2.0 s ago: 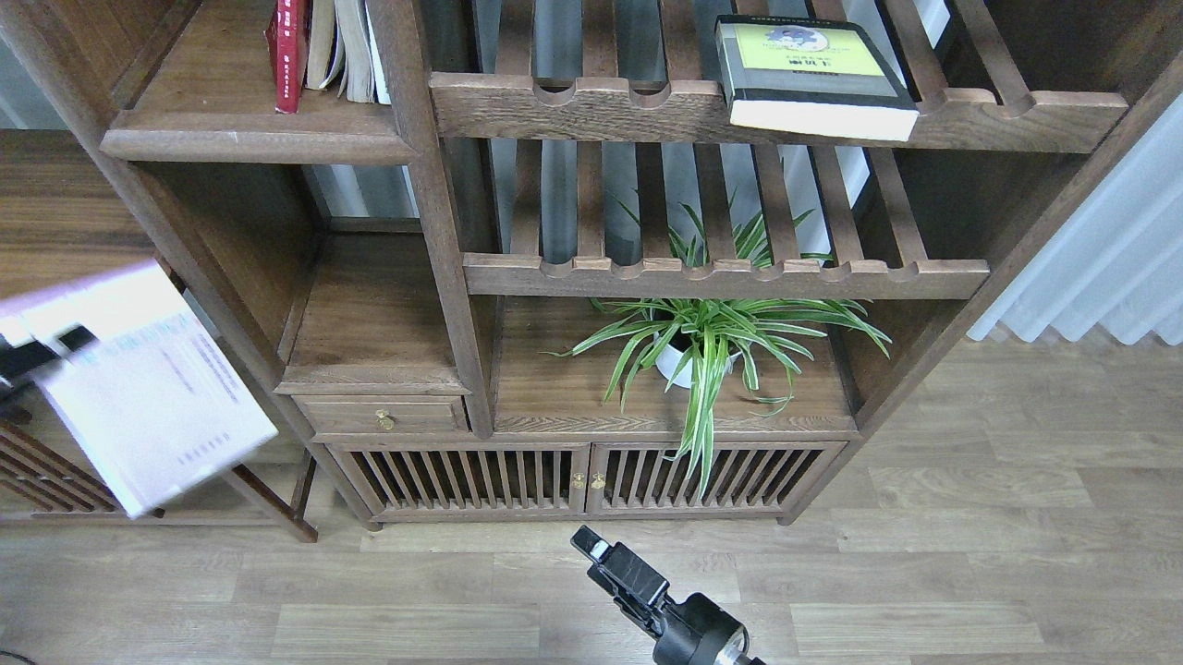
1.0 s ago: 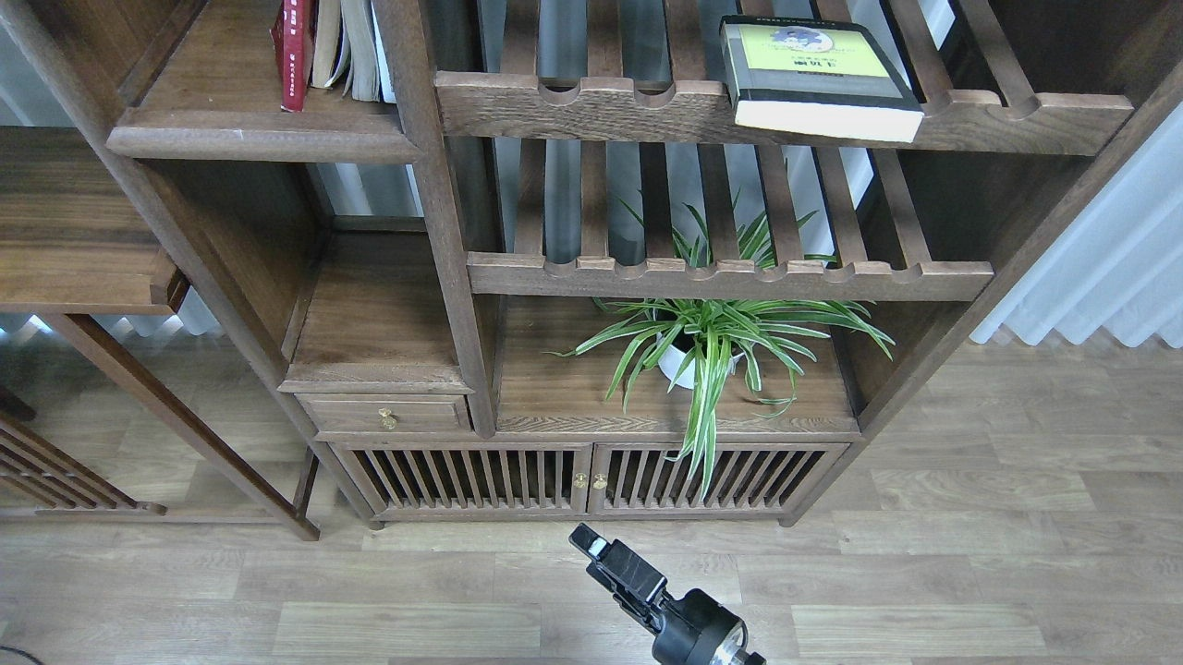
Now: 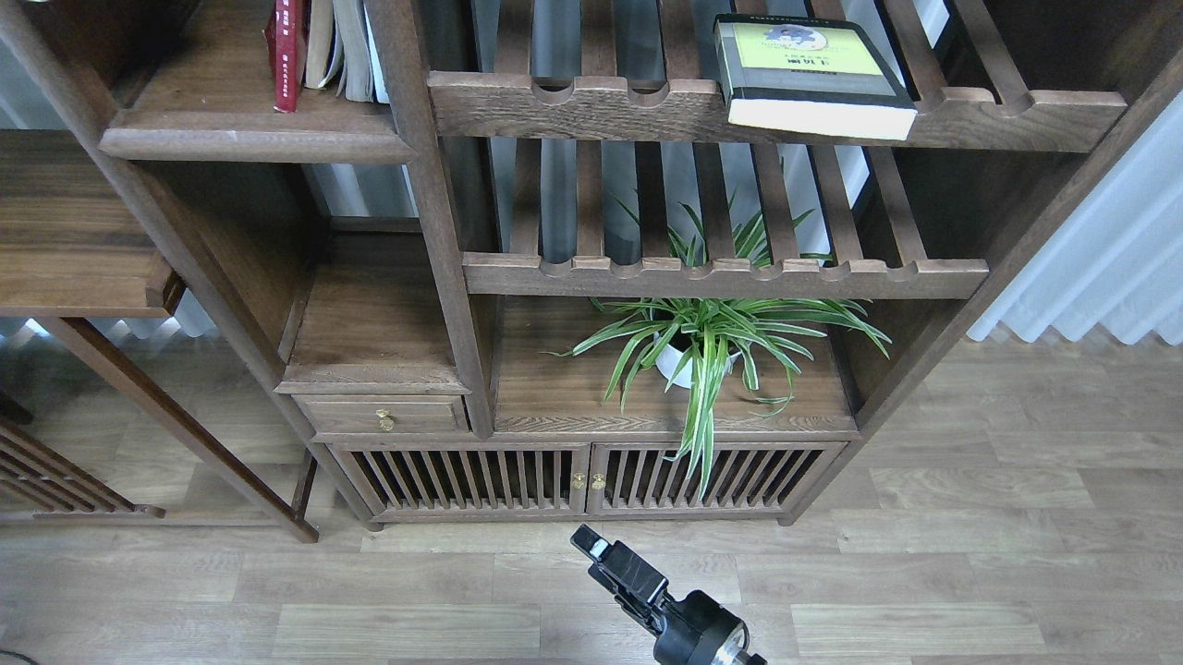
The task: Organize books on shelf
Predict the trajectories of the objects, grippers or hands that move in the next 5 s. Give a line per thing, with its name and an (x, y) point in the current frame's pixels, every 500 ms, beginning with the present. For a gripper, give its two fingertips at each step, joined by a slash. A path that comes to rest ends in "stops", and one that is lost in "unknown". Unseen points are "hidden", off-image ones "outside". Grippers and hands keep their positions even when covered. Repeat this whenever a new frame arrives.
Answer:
pale lavender book: hidden (207, 0) (241, 3) (237, 42) stops
robot's left gripper: outside outside outside outside outside (80, 69)/(153, 169) (92, 165)/(158, 252) (108, 169)/(174, 255) (111, 171)/(177, 257) stops
robot's right gripper: (613, 519)/(561, 581) (614, 523)/(562, 585) (625, 504)/(571, 562) (646, 349)/(582, 393) (608, 278)/(534, 332) (627, 195)/(540, 247) (750, 118)/(655, 148) (813, 115)/(717, 134) (855, 106)/(758, 119) (854, 103)/(758, 116) (867, 101)/(774, 110)

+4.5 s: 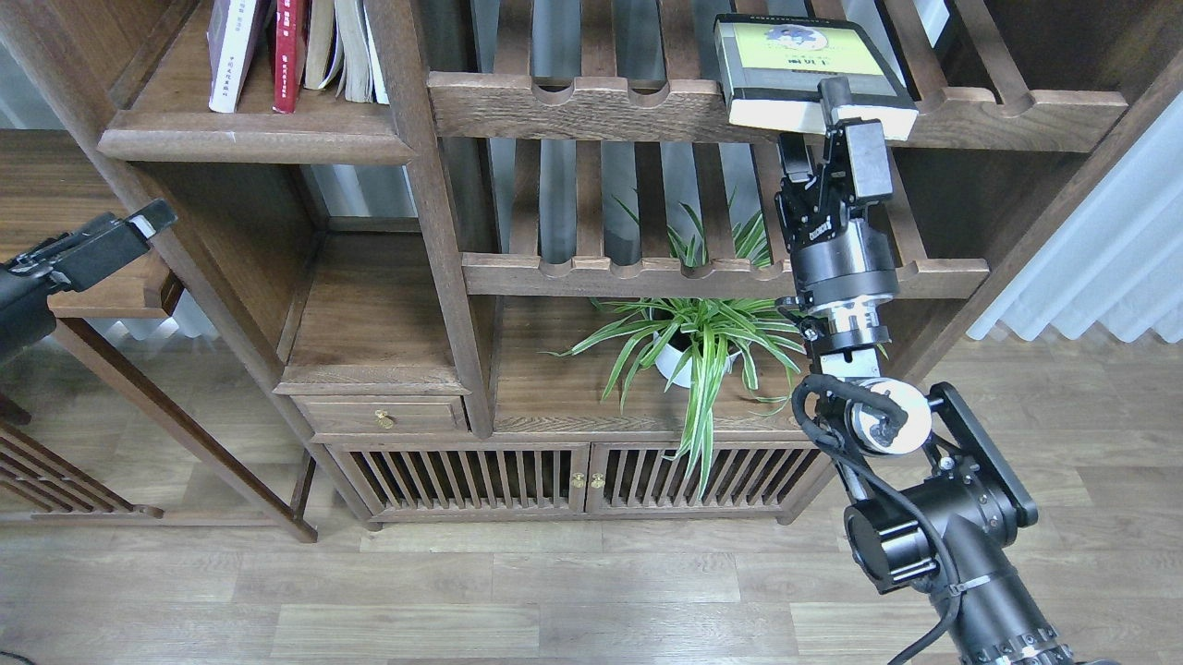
green and black book: (815, 76) (815, 76) (815, 76) (805, 70) (769, 111) (660, 239) (553, 347) (511, 393) (497, 451) (488, 447) (297, 292)
robot's left gripper: (119, 172)/(184, 257) (119, 170)/(184, 255) (119, 168)/(184, 253) (119, 166)/(185, 252) (139, 176)/(206, 258) (281, 233)/(350, 296) (372, 295)/(435, 345) (439, 345)/(489, 394) (473, 394)/(477, 399) (470, 388)/(473, 391) (294, 237)/(298, 242)
robot's right gripper: (854, 103)/(758, 116) (867, 101)/(774, 110) (868, 88)/(809, 90) (824, 116)/(821, 116) (790, 161)/(787, 162) (708, 305)/(704, 307) (571, 396)/(567, 399) (535, 454)/(531, 458) (526, 491)/(522, 495) (566, 489)/(503, 564) (617, 461)/(553, 524)

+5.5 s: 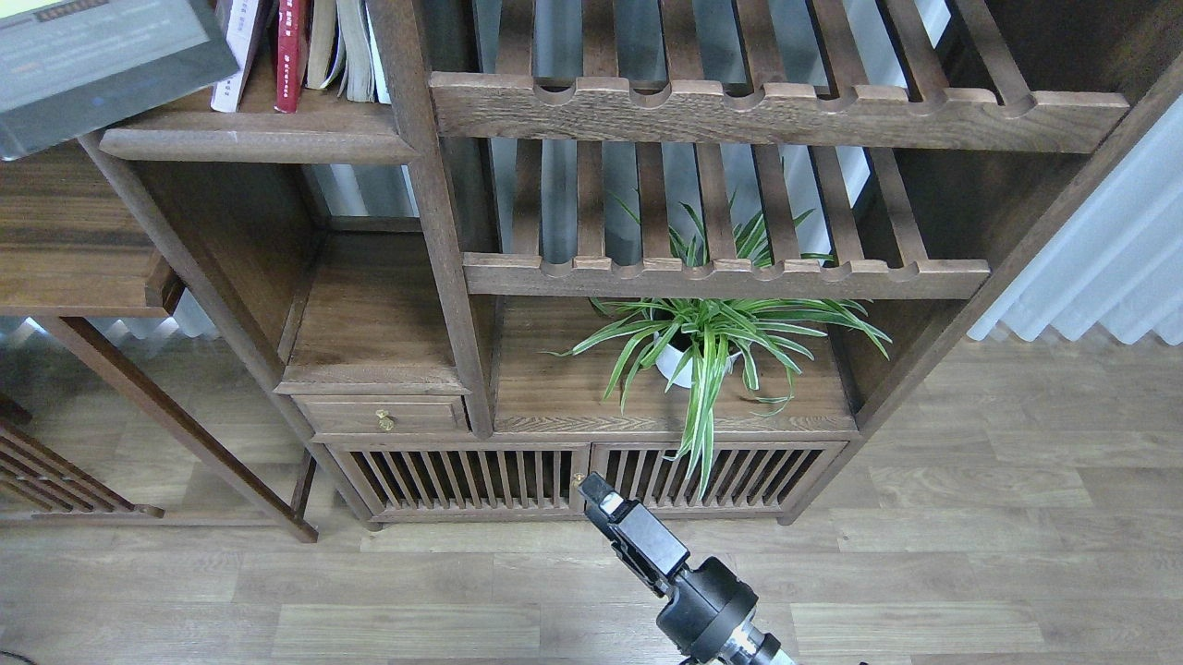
pale lavender book: (237, 42) (237, 42) (237, 42) (237, 42) (237, 42) (237, 42) (234, 42) (194, 42) stops
robot's right gripper: (619, 461)/(555, 524) (618, 463)/(554, 526) (618, 463)/(555, 527) (618, 461)/(554, 525) (630, 446)/(565, 506) (637, 400)/(568, 455) (694, 325)/(620, 365) (752, 300)/(676, 332) (773, 290)/(696, 322) (795, 286)/(718, 316) (798, 286)/(721, 315)

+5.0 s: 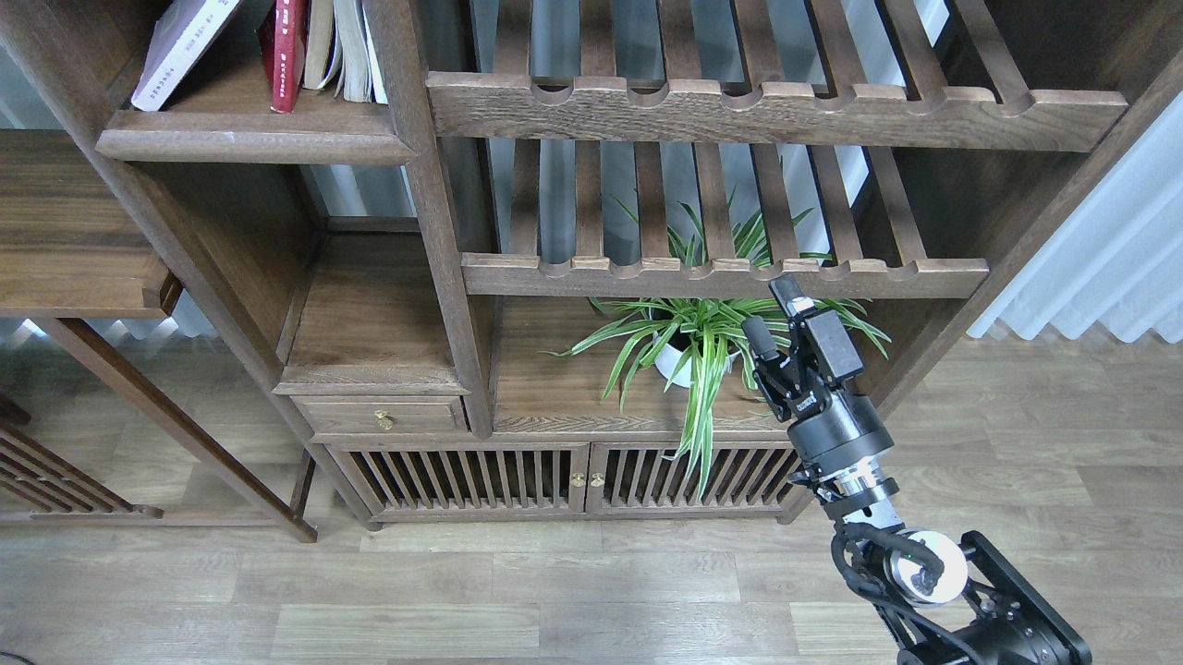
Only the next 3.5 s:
robot's left gripper: outside outside outside outside outside outside outside outside/(293, 7)
robot's right gripper: (797, 286)/(720, 315) (801, 283)/(724, 311) (811, 281)/(733, 309) (817, 280)/(739, 306) (821, 279)/(742, 306) (820, 270)/(742, 301) (800, 235)/(721, 268) (792, 211)/(711, 245)

